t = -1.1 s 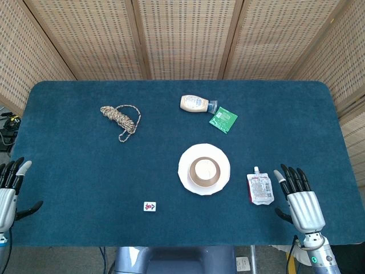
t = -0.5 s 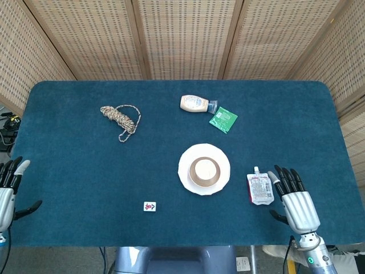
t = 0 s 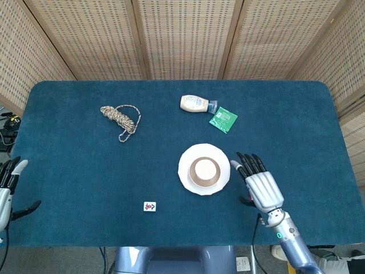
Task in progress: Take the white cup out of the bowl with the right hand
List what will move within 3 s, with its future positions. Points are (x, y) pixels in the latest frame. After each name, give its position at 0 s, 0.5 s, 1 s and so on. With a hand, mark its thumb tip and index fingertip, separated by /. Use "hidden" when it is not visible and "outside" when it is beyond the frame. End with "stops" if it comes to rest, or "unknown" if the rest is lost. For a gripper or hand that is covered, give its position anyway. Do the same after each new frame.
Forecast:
white cup: (205, 170) (205, 170) (205, 170) (202, 171) (205, 157) (232, 147) (252, 151)
right robot hand: (240, 198)/(232, 162) (216, 189)/(207, 158) (209, 184)/(201, 156) (206, 182)/(200, 157) (209, 167)/(203, 142) (235, 158)/(234, 132) (255, 162)/(255, 137)

